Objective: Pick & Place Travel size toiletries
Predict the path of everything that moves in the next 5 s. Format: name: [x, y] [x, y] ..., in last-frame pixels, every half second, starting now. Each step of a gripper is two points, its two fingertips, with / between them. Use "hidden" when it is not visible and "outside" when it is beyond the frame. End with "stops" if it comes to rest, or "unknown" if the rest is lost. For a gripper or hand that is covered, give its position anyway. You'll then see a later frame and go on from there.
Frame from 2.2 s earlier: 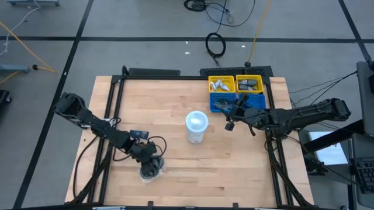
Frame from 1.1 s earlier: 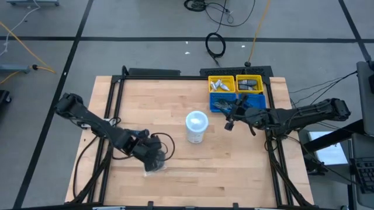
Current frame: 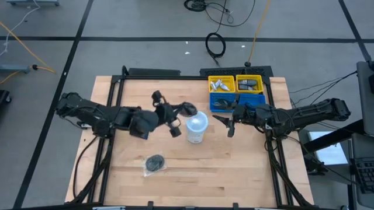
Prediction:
round black pad in clear wrapper: [188, 109] [205, 103] [207, 104] [209, 105] [212, 104] [218, 103] stops
robot's left gripper: [185, 105]/[185, 105] [203, 99]/[203, 99] [208, 103]/[208, 103] [208, 103]/[208, 103] [198, 98]/[201, 103] [178, 101]/[181, 106] [168, 107]/[171, 112] [167, 109]/[170, 113] [166, 113]/[169, 117] [165, 114]/[167, 118] [164, 118]/[166, 122]
robot's right gripper: [213, 115]/[215, 107] [213, 113]/[215, 105] [213, 110]/[215, 104] [211, 108]/[211, 108] [214, 102]/[214, 102] [222, 94]/[222, 94] [230, 96]/[230, 96] [232, 98]/[232, 98] [231, 102]/[231, 102] [228, 102]/[230, 99] [227, 103]/[229, 98]

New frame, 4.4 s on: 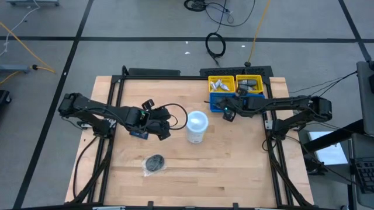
round black pad in clear wrapper: [154, 164] [154, 164] [154, 164] [154, 164] [154, 164] [155, 166] [156, 166] [158, 164] [159, 163] [162, 162] [164, 161]
robot's left gripper: [165, 114]/[167, 118] [164, 115]/[167, 120] [158, 128]/[160, 133] [157, 144]/[159, 148] [156, 154]/[157, 158] [156, 157]/[157, 161] [156, 160]/[157, 162] [161, 159]/[161, 159] [165, 155]/[165, 155] [167, 151]/[167, 152] [156, 156]/[157, 162]
robot's right gripper: [229, 102]/[230, 100] [227, 103]/[229, 98] [225, 103]/[228, 98] [220, 107]/[223, 101] [219, 110]/[221, 104] stops

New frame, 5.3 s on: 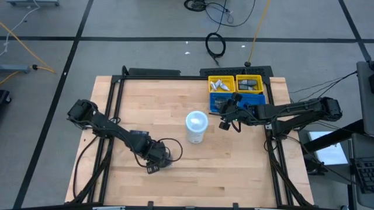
round black pad in clear wrapper: [164, 161] [164, 160] [165, 162] [168, 143] [170, 122] [174, 110] [181, 104] [185, 100] stops
robot's left gripper: [152, 153]/[154, 162] [154, 156]/[155, 163] [156, 158]/[156, 158] [162, 144]/[162, 144] [163, 116]/[163, 116] [170, 102]/[170, 102] [179, 99]/[179, 99] stops
robot's right gripper: [218, 110]/[220, 104] [218, 110]/[220, 104] [218, 110]/[220, 104] [216, 109]/[218, 104] [208, 110]/[210, 104] [203, 107]/[205, 101] [199, 112]/[200, 105] [192, 111]/[194, 105] [192, 106]/[193, 103] [193, 111]/[194, 108] [193, 115]/[196, 108]

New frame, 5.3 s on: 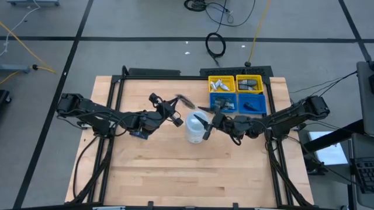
round black pad in clear wrapper: [186, 101] [186, 103] [186, 103] [186, 102] [186, 102] [197, 98] [212, 98] [219, 100] [221, 103] stops
robot's left gripper: [179, 98]/[179, 98] [180, 99]/[180, 99] [180, 99]/[180, 99] [181, 100]/[181, 100] [180, 99]/[182, 101] [173, 99]/[178, 106] [167, 110]/[171, 116] [161, 119]/[165, 125] [155, 127]/[157, 133] [149, 127]/[152, 133] [146, 126]/[149, 132]
robot's right gripper: [194, 114]/[198, 107] [193, 108]/[197, 102] [192, 108]/[195, 103] [193, 105]/[193, 105] [194, 105]/[194, 105] [203, 99]/[203, 99] [217, 96]/[217, 96] [227, 99]/[227, 99] [229, 103]/[229, 103] [227, 104]/[227, 102] [222, 105]/[225, 97]

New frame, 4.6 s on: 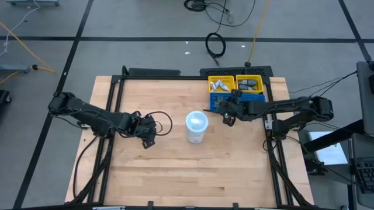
dark blue toiletry tube: hidden hidden hidden hidden hidden [140, 134] [141, 134] [152, 132] [165, 121] [178, 120] [191, 118]
robot's left gripper: [148, 126]/[151, 133] [146, 126]/[149, 132] [145, 128]/[147, 134] [135, 133]/[137, 139] [130, 131]/[132, 138] [132, 135]/[134, 141] [133, 137]/[134, 141] [146, 134]/[147, 138] [162, 121]/[163, 125] [181, 115]/[182, 120] [194, 114]/[195, 119]
robot's right gripper: [225, 105]/[226, 100] [220, 104]/[224, 94] [219, 101]/[224, 91] [217, 105]/[222, 95] [217, 106]/[222, 96] [217, 106]/[222, 96] [217, 106]/[222, 96] [217, 106]/[221, 97] [212, 110]/[215, 100] [205, 115]/[207, 104] [199, 120]/[200, 108]

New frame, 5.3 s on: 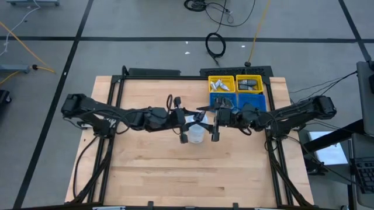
dark blue toiletry tube: [199, 117] [200, 117] [200, 116] [201, 115] [214, 108] [235, 97] [245, 101] [248, 104] stops
robot's left gripper: [201, 115]/[202, 120] [202, 114]/[203, 119] [201, 110]/[203, 117] [197, 108]/[200, 116] [183, 106]/[185, 113] [171, 112]/[174, 118] stops
robot's right gripper: [196, 121]/[197, 109] [194, 121]/[195, 112] [194, 119]/[195, 114] [194, 118]/[195, 113] [203, 107]/[204, 103] [226, 95]/[228, 92] [243, 91]/[246, 89] [250, 93]/[253, 91] [252, 94]/[255, 92] [251, 94]/[255, 92] [249, 96]/[255, 91]

